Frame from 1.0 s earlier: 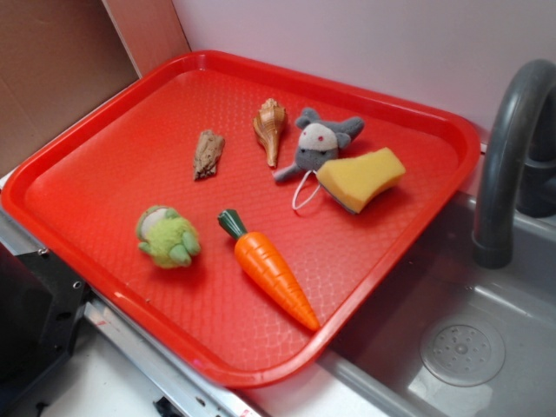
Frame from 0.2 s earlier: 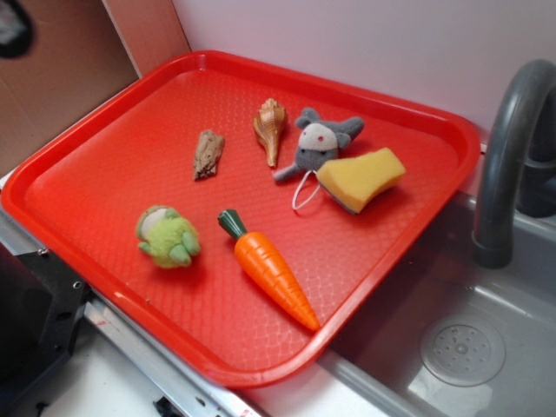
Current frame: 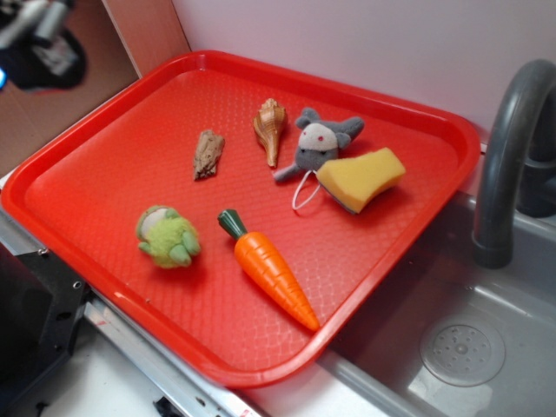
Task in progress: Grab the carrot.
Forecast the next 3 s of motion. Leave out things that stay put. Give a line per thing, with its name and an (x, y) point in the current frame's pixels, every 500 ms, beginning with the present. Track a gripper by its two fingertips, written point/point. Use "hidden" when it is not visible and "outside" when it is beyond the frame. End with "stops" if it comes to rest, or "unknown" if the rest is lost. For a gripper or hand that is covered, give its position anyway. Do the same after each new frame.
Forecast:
orange toy carrot: (269, 269) (269, 269) (269, 269) (269, 269) (265, 262) (260, 252) (255, 242)
robot's right gripper: (12, 69)/(73, 57) (106, 178)/(208, 149) (212, 211)/(306, 179) (237, 234)/(320, 208) (245, 253)/(323, 229) (252, 271)/(310, 254) (246, 235)/(302, 229)

